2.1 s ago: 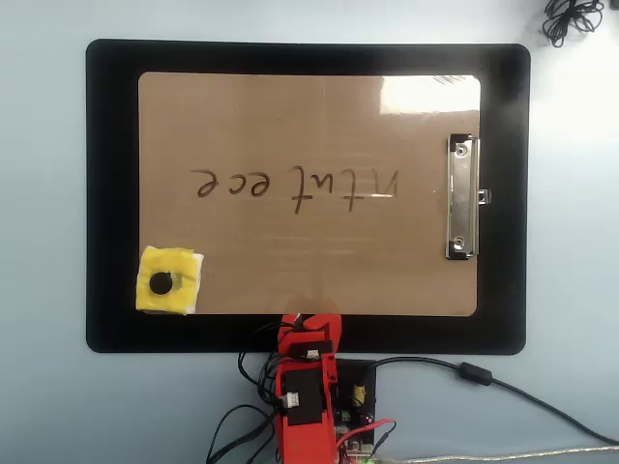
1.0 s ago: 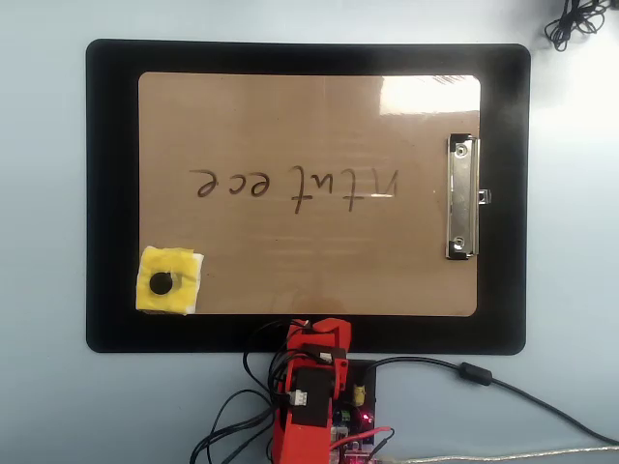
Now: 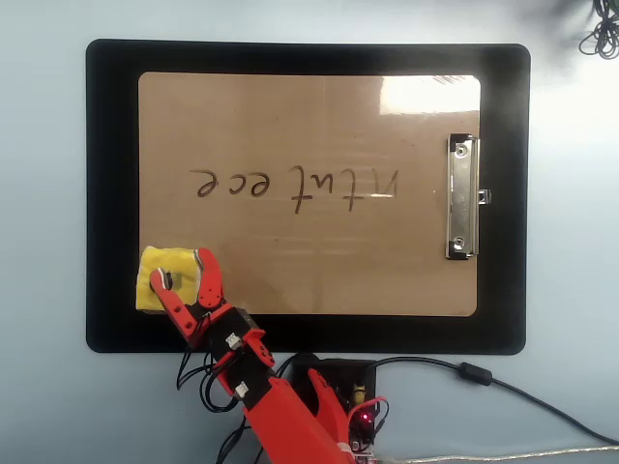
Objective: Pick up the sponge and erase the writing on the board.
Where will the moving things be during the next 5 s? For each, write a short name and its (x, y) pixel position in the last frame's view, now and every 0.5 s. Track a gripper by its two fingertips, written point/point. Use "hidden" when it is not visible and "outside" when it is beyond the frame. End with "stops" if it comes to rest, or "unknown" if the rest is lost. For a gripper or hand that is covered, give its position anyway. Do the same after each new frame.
yellow sponge with black knob: (169, 280) (169, 280) (169, 280) (169, 280) (169, 280) (164, 277) (185, 277) (234, 272) (284, 275) (321, 254) (354, 214)
red robot gripper: (159, 269)/(198, 249) (126, 275)/(163, 252) (121, 271)/(153, 243) (138, 277)/(167, 247) (131, 270)/(159, 241) (126, 263)/(145, 238) (158, 267)/(169, 252) (211, 258)/(224, 248) (267, 254)/(281, 248) (310, 230)/(325, 227) (349, 187)/(364, 187)

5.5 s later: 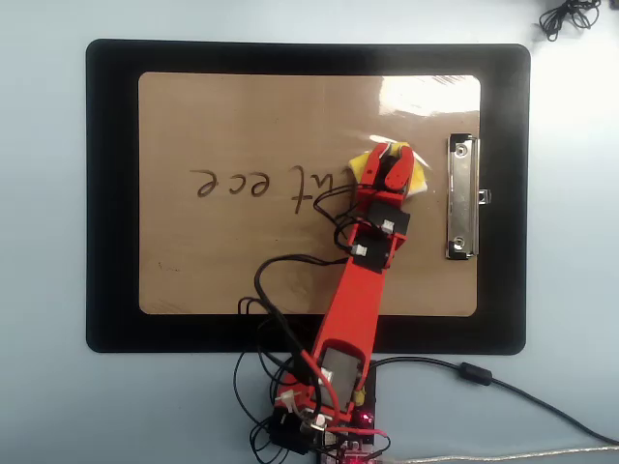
yellow sponge with black knob: (388, 173) (386, 181) (379, 199) (377, 221) (372, 223) (329, 218) (328, 189) (335, 218) (345, 205) (347, 200) (345, 175)
red robot gripper: (387, 144)/(402, 146) (390, 155)/(404, 160) (382, 173)/(397, 177) (380, 194)/(395, 201) (376, 197)/(391, 204) (330, 192)/(344, 197) (326, 162)/(341, 164) (332, 191)/(347, 193) (342, 177)/(357, 180) (346, 172)/(361, 175) (344, 146)/(358, 149)

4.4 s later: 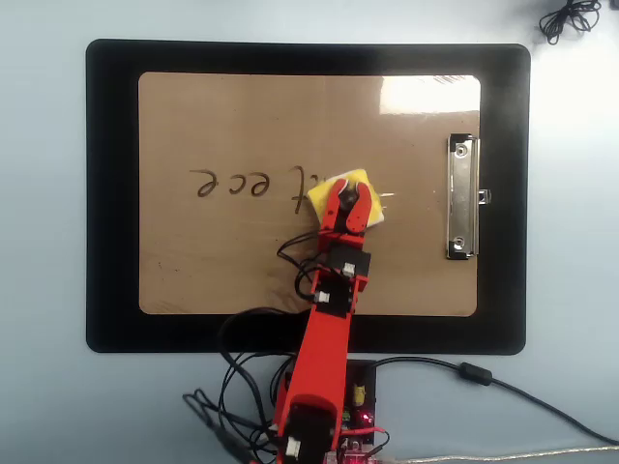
yellow sponge with black knob: (345, 207) (354, 170) (309, 192) (311, 236) (318, 172) (298, 191) (285, 187) (295, 161) (307, 168) (310, 202) (289, 223)
red robot gripper: (344, 180)/(359, 183) (353, 142)/(368, 145) (306, 163)/(320, 165) (307, 210)/(321, 212) (314, 146)/(328, 147) (292, 165)/(306, 164) (276, 160)/(292, 159) (286, 134)/(301, 132) (298, 142)/(312, 140) (302, 175)/(316, 174) (279, 199)/(293, 196)

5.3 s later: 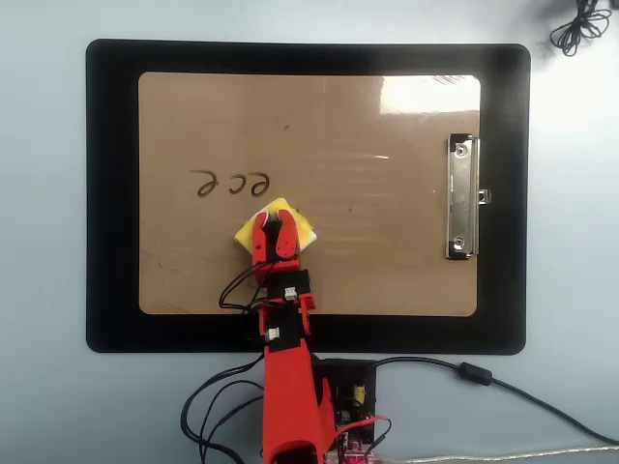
yellow sponge with black knob: (276, 236) (265, 212) (254, 189) (248, 188) (234, 193) (224, 199) (228, 214) (219, 201) (195, 187) (181, 187) (179, 187)
red robot gripper: (265, 213)/(280, 210) (253, 188)/(268, 185) (242, 164)/(256, 161) (235, 164)/(251, 160) (219, 168)/(235, 164) (208, 174)/(223, 169) (211, 190)/(228, 184) (202, 177)/(218, 172) (177, 162)/(193, 157) (162, 163)/(178, 157) (160, 162)/(176, 157)

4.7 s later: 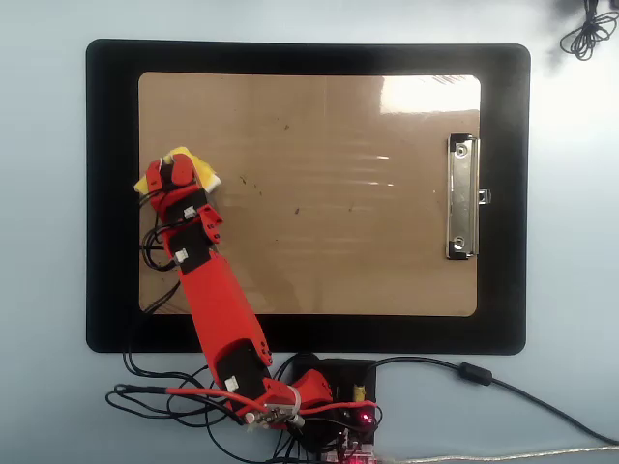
yellow sponge with black knob: (177, 185) (180, 188) (196, 217) (232, 218) (273, 210) (275, 211) (252, 219) (228, 226) (229, 236) (258, 239) (293, 240)
red robot gripper: (158, 160)/(174, 155) (161, 164)/(177, 158) (176, 194)/(193, 188) (215, 194)/(230, 188) (258, 184)/(272, 179) (260, 186)/(274, 180) (235, 194)/(250, 188) (210, 202)/(225, 195) (209, 216)/(224, 207) (241, 217)/(255, 211) (280, 216)/(295, 212)

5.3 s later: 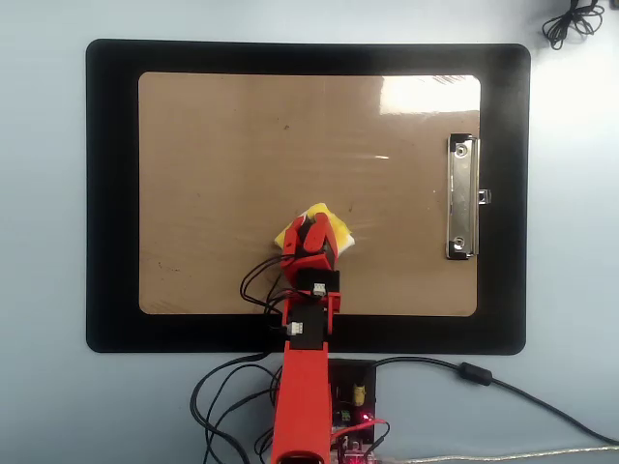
yellow sponge with black knob: (314, 241) (344, 240) (368, 205) (300, 231) (232, 258) (175, 286) (170, 294) (180, 285) (180, 283) (177, 284) (175, 285)
red robot gripper: (304, 216)/(318, 213) (336, 214)/(351, 213) (363, 177)/(377, 178) (292, 205)/(307, 204) (221, 233)/(237, 229) (160, 262)/(177, 256) (145, 276)/(167, 266) (176, 250)/(210, 244) (216, 270)/(246, 269) (257, 305)/(278, 308) (289, 333)/(303, 338)

